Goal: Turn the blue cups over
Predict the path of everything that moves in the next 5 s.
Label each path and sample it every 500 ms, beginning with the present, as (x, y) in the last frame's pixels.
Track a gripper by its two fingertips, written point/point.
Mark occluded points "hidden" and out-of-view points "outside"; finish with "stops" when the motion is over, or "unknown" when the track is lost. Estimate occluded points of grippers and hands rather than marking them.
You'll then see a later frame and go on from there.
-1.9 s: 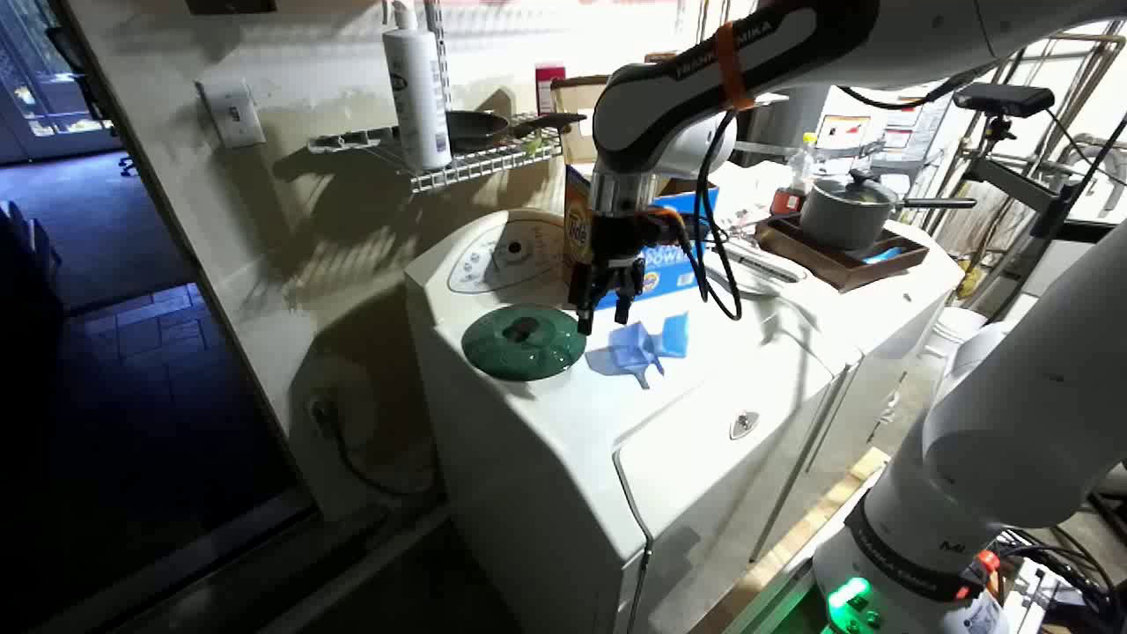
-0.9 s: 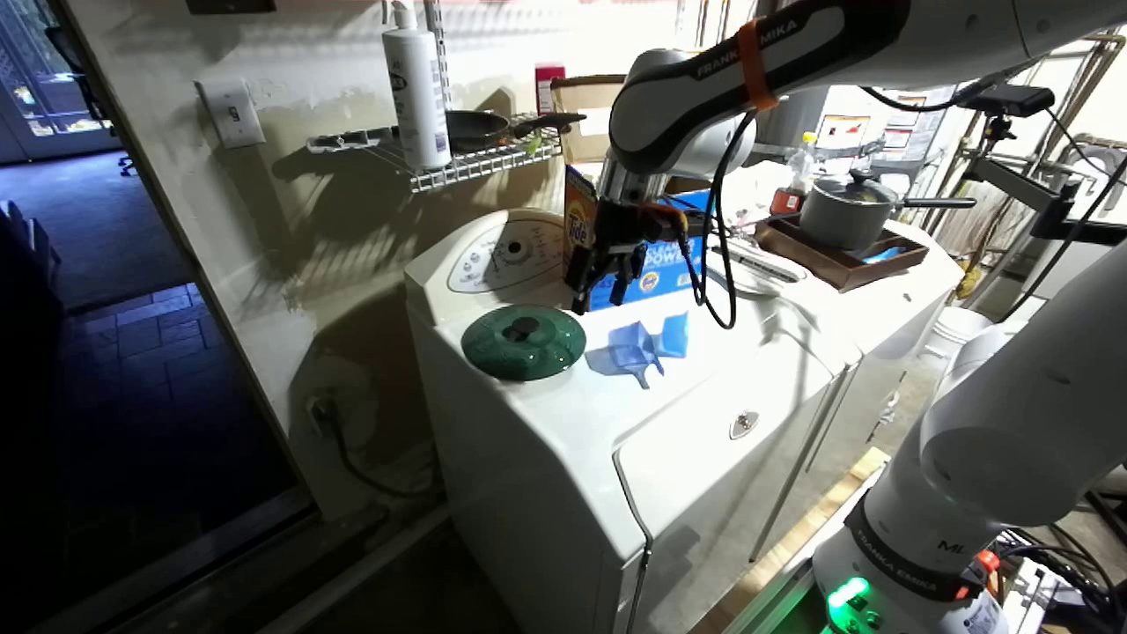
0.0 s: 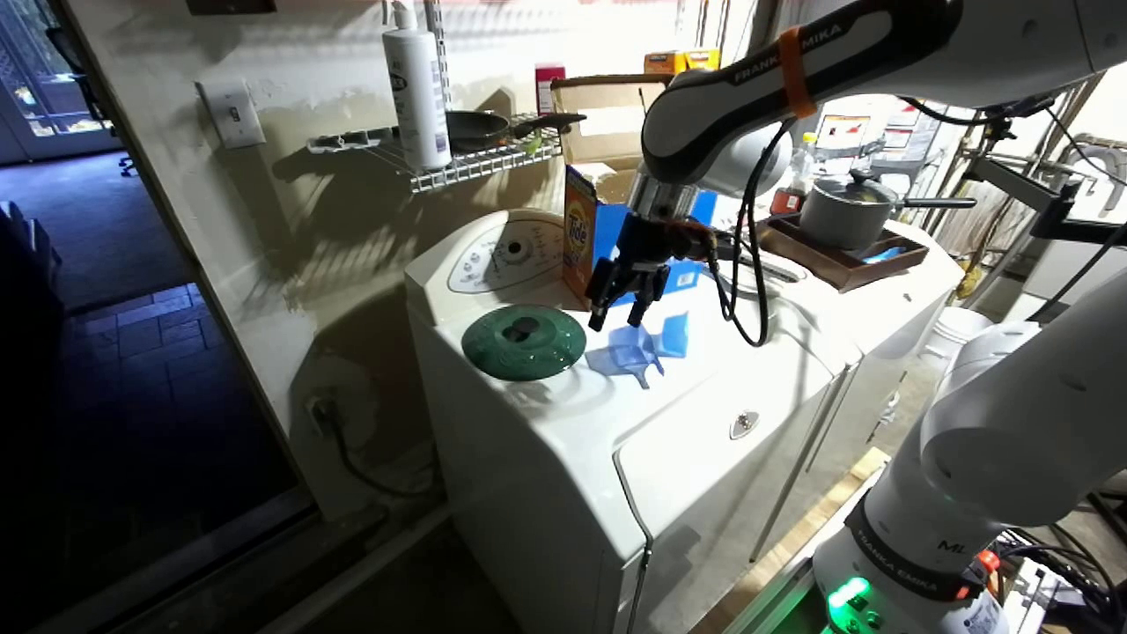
gripper: (632, 325)/(597, 329) (654, 315)/(618, 315) (666, 308)/(629, 304) (673, 314)/(636, 309) (675, 324)/(640, 317) (659, 326)/(628, 315) (646, 332)/(618, 319) (635, 334)/(622, 328) (624, 327)/(623, 326) stops

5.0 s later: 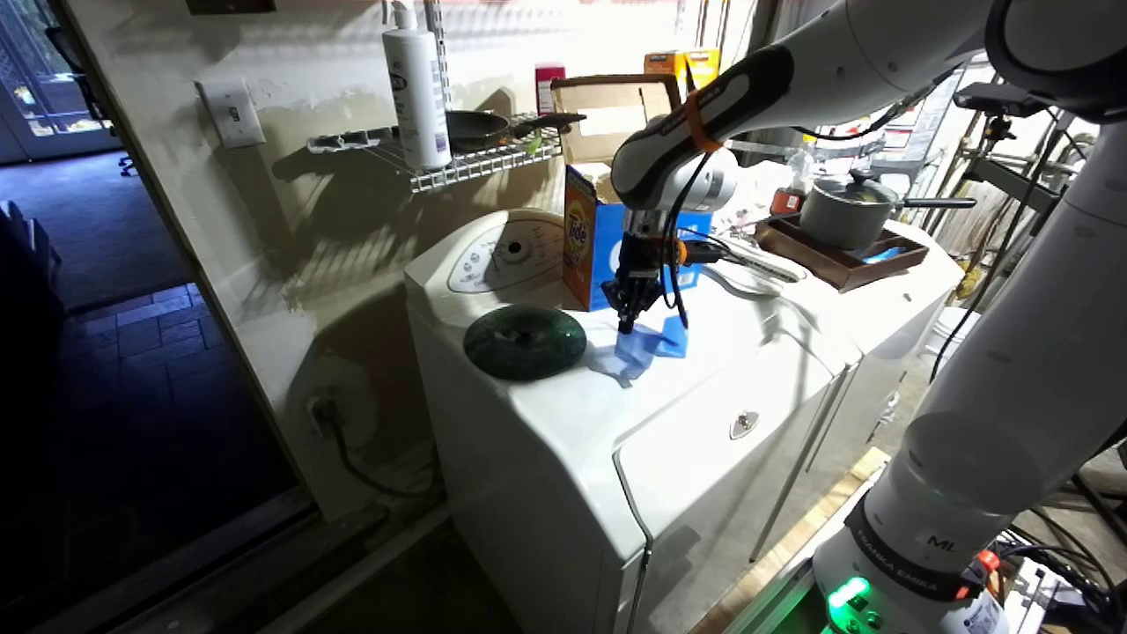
gripper: (626, 332)/(625, 332) (633, 326)/(617, 331) (638, 289)/(601, 295) (672, 287)/(629, 278) (702, 290)/(663, 268) (704, 313)/(666, 287) (707, 326)/(669, 301) (702, 328)/(665, 307) (684, 328)/(666, 318) (671, 323)/(670, 322) (681, 327)/(680, 326)

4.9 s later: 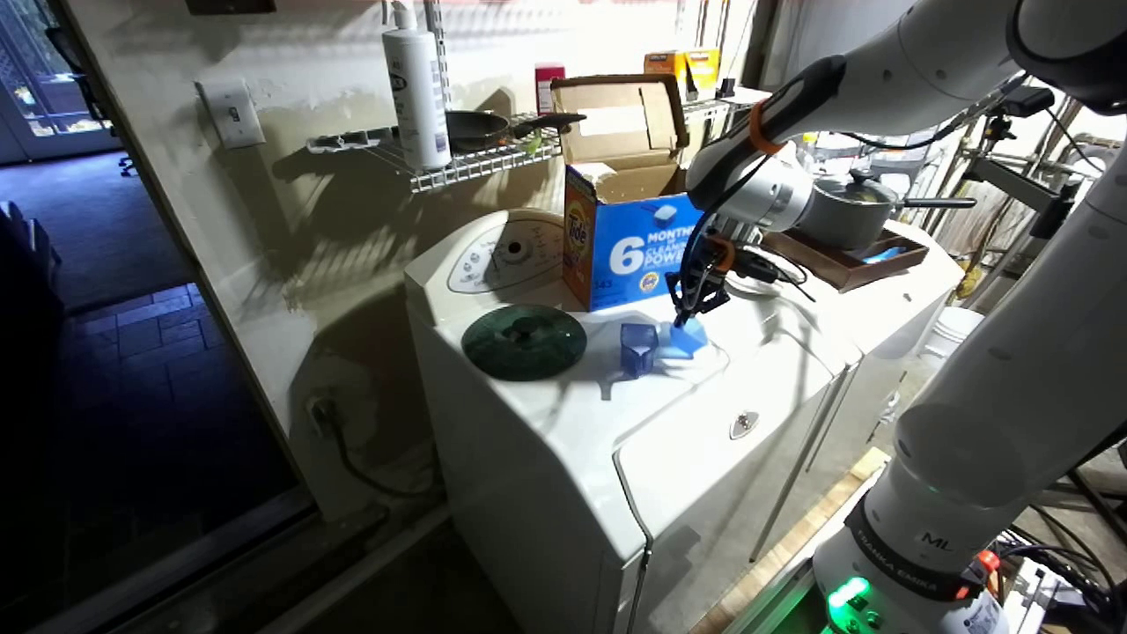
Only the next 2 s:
gripper: (679, 327)/(677, 326) (693, 325)/(691, 325) (693, 324)/(688, 324) (695, 310)/(668, 314) (707, 273)/(662, 283)

